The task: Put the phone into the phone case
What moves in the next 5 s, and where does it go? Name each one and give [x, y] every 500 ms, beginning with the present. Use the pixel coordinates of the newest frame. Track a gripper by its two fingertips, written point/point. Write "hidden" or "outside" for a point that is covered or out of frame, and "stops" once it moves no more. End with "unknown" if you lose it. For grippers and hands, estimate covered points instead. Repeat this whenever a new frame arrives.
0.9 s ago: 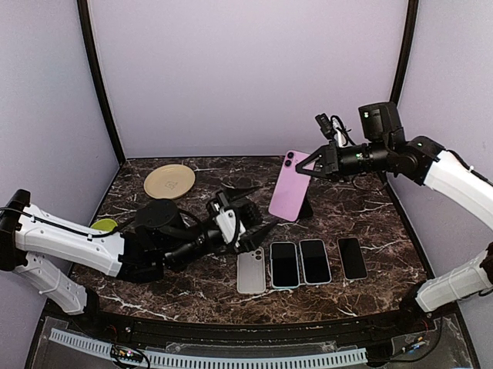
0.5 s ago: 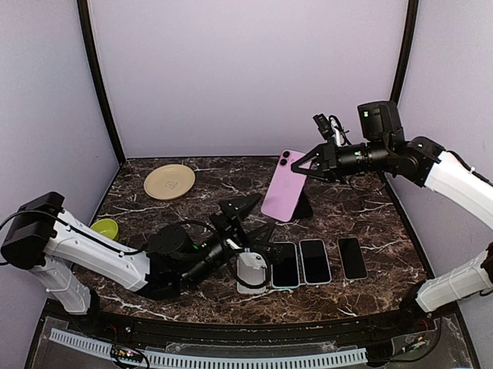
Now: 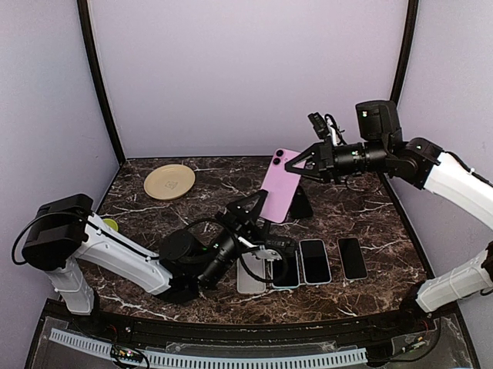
pink phone: [280, 185] [279, 182] [277, 155] [258, 128] [257, 127] [257, 132] [257, 142] [261, 186] [251, 250] [251, 263] [250, 267]
robot's left gripper: [266, 192]/[273, 205] [267, 194]/[269, 198] [266, 167]/[269, 169] [243, 145]/[247, 147] [246, 147]/[249, 149] [243, 158]/[256, 166] [226, 168]/[252, 187] [197, 183]/[226, 200] [163, 225]/[188, 233] [167, 232]/[193, 241] [168, 234]/[193, 244]
robot's right gripper: [286, 168]/[287, 169] [286, 164]/[288, 167] [274, 147]/[277, 155] [260, 128]/[254, 132] [251, 122]/[247, 128] [248, 125]/[246, 131] [248, 134]/[254, 138] [246, 178]/[267, 181] [235, 241]/[259, 239] [238, 253]/[263, 251] [236, 259]/[260, 257]

